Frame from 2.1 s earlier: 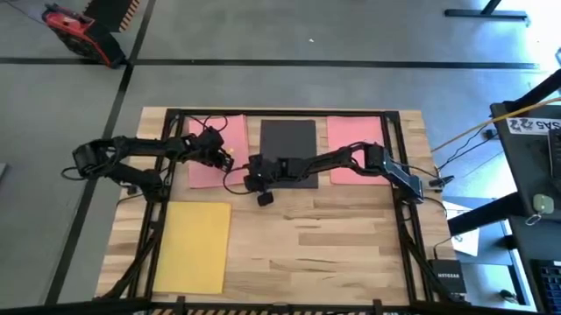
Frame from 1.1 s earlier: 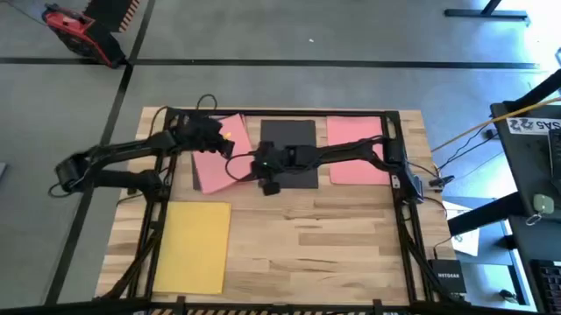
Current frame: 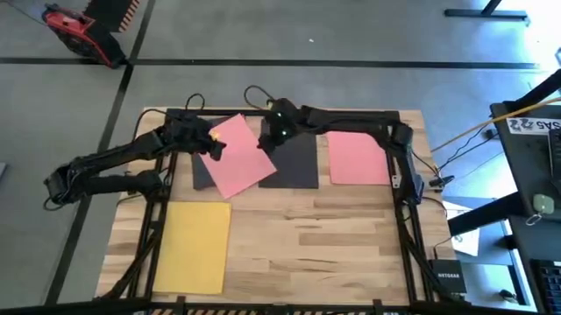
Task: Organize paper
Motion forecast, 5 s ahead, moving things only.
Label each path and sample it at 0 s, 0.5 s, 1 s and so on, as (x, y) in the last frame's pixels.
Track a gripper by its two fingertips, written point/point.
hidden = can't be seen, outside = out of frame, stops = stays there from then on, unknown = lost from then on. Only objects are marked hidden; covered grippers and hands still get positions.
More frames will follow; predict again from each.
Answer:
left gripper: (215, 145)/(218, 137) (215, 148)/(219, 141) (213, 151)/(217, 143) (213, 151)/(217, 143) (213, 151)/(217, 143) (213, 151)/(218, 143) (213, 152)/(218, 144) (213, 152)/(218, 144) (224, 158)/(228, 151) (232, 171)/(235, 165) (233, 173)/(237, 168)
right gripper: (259, 149)/(262, 140) (261, 155)/(260, 144) (265, 165)/(264, 154) (264, 166)/(263, 156) (262, 166)/(261, 157) (268, 171)/(266, 161) (275, 178)/(273, 167) (275, 175)/(273, 164) (270, 167)/(267, 156) (259, 175)/(257, 160) (250, 187)/(249, 174)

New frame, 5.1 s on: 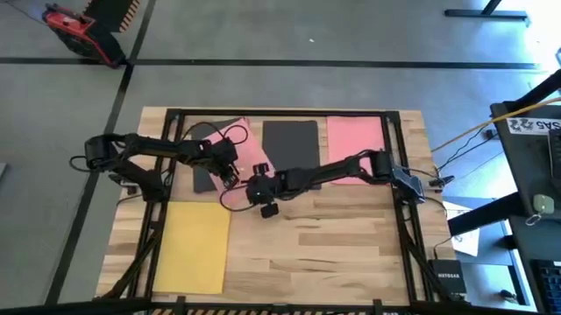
pink paper sheet: (237, 159) (236, 159) (234, 158) (243, 146) (252, 133) (269, 133) (285, 134) (312, 139) (341, 146) (354, 146) (360, 144)
black paper sheet: (221, 154) (221, 155) (223, 158) (229, 156) (235, 154) stops
left gripper: (233, 173)/(237, 168) (233, 173)/(237, 168) (230, 170)/(234, 164) (219, 149)/(222, 142) (208, 129)/(211, 120) (208, 131)/(211, 123) stops
right gripper: (248, 189)/(247, 177) (246, 188)/(245, 177) (245, 182)/(244, 175) (248, 162)/(248, 157) (252, 143)/(251, 139) (263, 139)/(262, 136) (275, 136)/(274, 133) (297, 140)/(297, 136) (322, 146)/(322, 143) (333, 152)/(333, 148) (339, 150)/(339, 147)

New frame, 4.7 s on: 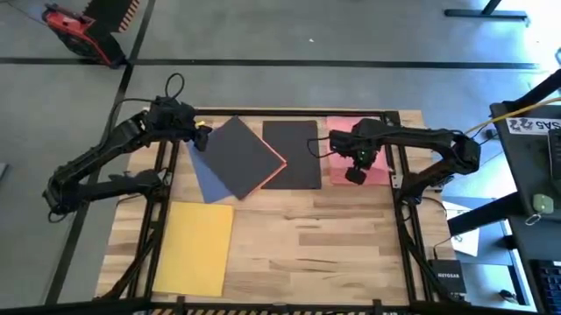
left gripper: (208, 134)/(211, 128) (210, 132)/(213, 125) (210, 132)/(213, 125) (210, 132)/(213, 125) (213, 135)/(216, 128) (215, 139)/(219, 132) (227, 154)/(231, 148) (245, 177)/(249, 173) (245, 187)/(250, 183) (238, 189)/(243, 186) (239, 183)/(245, 179)
right gripper: (337, 154)/(337, 151) (340, 148)/(340, 144) (340, 146)/(340, 143) (341, 148)/(341, 144) (340, 149)/(340, 142) (339, 149)/(339, 139) (335, 148)/(336, 136) (331, 146)/(332, 133) stops

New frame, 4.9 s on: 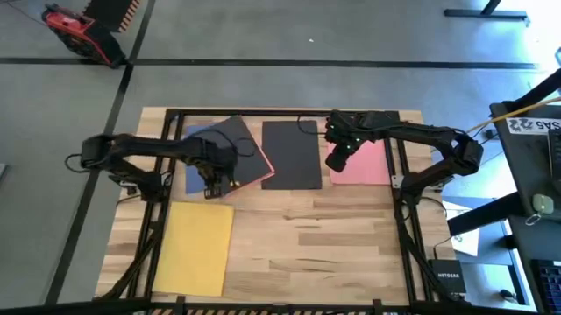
black paper sheet: (231, 155) (231, 155) (224, 157) (221, 157) stops
orange paper sheet: (232, 157) (232, 157) (226, 158) (224, 158) stops
left gripper: (234, 186)/(239, 183) (261, 168)/(266, 163) (255, 184)/(259, 180) (251, 182)/(256, 178) (251, 187)/(255, 182) (250, 188)/(254, 184) (248, 189)/(254, 185) (235, 192)/(240, 186) (219, 195)/(223, 189) (212, 197)/(217, 192) (208, 200)/(213, 195)
right gripper: (330, 145)/(331, 132) (328, 144)/(330, 130) (328, 144)/(330, 130) (328, 144)/(330, 130) (326, 144)/(328, 130) (326, 143)/(327, 130) (325, 143)/(327, 130) (317, 145)/(319, 132) (292, 159)/(294, 145) (274, 172)/(274, 159) (257, 184)/(256, 172)

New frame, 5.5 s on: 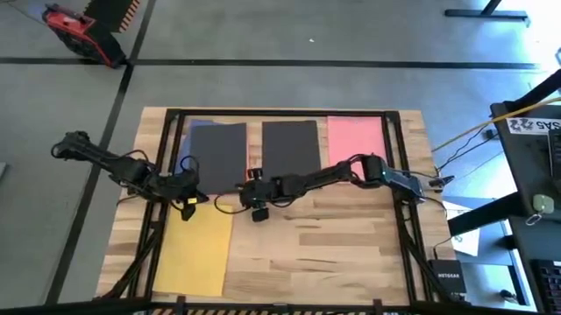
right gripper: (241, 196)/(238, 185) (240, 192)/(238, 180) (240, 187)/(238, 176) (239, 186)/(238, 175) (231, 181)/(228, 167) (234, 185)/(231, 173) (233, 185)/(231, 173) (234, 185)/(231, 173) (233, 184)/(230, 172) (230, 184)/(227, 171) (232, 189)/(229, 178)

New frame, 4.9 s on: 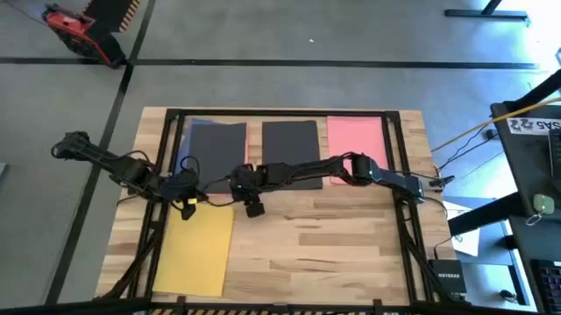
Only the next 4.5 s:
black paper sheet: (217, 158) (218, 159) (218, 160) (218, 160) (218, 159) (219, 161) (219, 161) (227, 158) (252, 150) (275, 147)
right gripper: (232, 189)/(229, 178) (233, 189)/(229, 178) (233, 189)/(230, 178) (232, 187)/(228, 177) (230, 185)/(227, 175) (230, 185)/(227, 177) (230, 183)/(228, 179) (232, 174)/(231, 169) (242, 162)/(241, 158) (252, 157)/(251, 154)

